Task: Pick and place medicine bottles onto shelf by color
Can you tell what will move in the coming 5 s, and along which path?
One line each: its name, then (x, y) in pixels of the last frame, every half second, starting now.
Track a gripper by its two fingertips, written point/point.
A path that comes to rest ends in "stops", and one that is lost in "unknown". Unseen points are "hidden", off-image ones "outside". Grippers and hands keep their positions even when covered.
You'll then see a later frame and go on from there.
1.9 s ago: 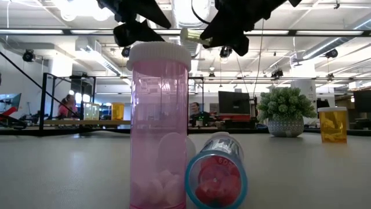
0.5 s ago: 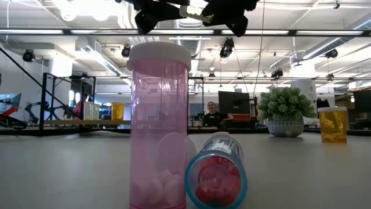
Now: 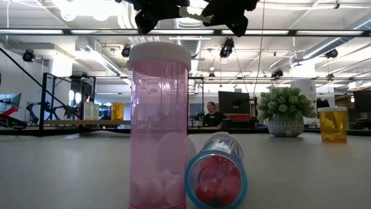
pale yellow translucent pill bottle: (197, 14) (197, 13) hidden hidden hidden (74, 109) stops
robot's left gripper: (186, 12)/(187, 4) (186, 11)/(187, 3) (163, 42)/(165, 38) (119, 79)/(121, 78) (82, 92)/(84, 92) (76, 100)/(78, 102) (76, 102)/(79, 104) (77, 102)/(80, 104) (76, 102)/(79, 105) (76, 100)/(80, 103) (84, 95)/(88, 98)
robot's right gripper: (200, 12)/(201, 20) (213, 2)/(213, 18) (228, 1)/(228, 19) (231, 10)/(231, 26) (229, 16)/(230, 30) stops

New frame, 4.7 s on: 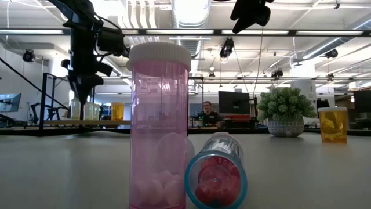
robot's left gripper: (77, 99)/(81, 103) (92, 91)/(97, 92) (114, 73)/(120, 69) (144, 35)/(150, 23) (157, 1)/outside outside outside outside outside outside outside
robot's right gripper: (228, 18)/(230, 32) (227, 18)/(230, 31) (253, 16)/(255, 32) outside/(324, 14) outside outside outside outside outside outside outside

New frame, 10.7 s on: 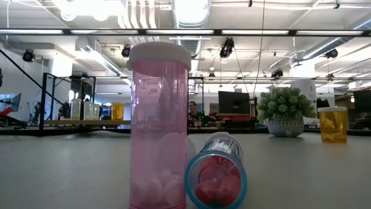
pink pill bottle: hidden hidden hidden hidden hidden hidden hidden (155, 36) (128, 52) (94, 78) (68, 95)
robot's left gripper: outside outside outside outside outside outside outside (166, 23)/(168, 18) (122, 53)/(124, 50) (79, 72)/(79, 69) (59, 87)/(57, 86)

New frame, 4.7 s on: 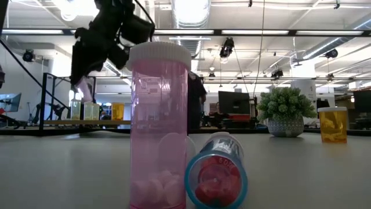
pink pill bottle: (83, 89) (58, 99) (60, 110) (62, 121) (66, 126) (72, 126) stops
robot's left gripper: (73, 81)/(72, 79) (49, 89)/(46, 87) (34, 100)/(29, 100) (48, 111)/(44, 111) (55, 115)/(52, 115) (65, 118)/(63, 118) (71, 120)/(69, 121) (70, 120)/(67, 120) (71, 113)/(68, 112) (72, 106)/(71, 104) (66, 111)/(64, 111)

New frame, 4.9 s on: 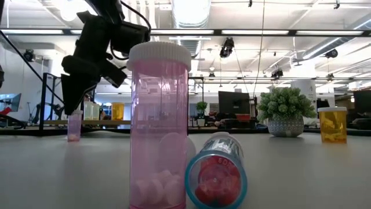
pink pill bottle: (74, 126) (75, 126) (77, 126) (77, 125) (77, 124) (93, 111) (122, 92) (124, 104) (130, 109) (129, 108) (126, 107)
robot's left gripper: (67, 109)/(66, 109) (68, 111)/(67, 110) (76, 113)/(75, 112) (75, 111)/(75, 110) (74, 111)/(74, 110) (92, 91)/(92, 89) (119, 84)/(119, 82) (120, 96)/(121, 95) (127, 104)/(128, 104) (124, 97)/(125, 97) (120, 101)/(121, 100)

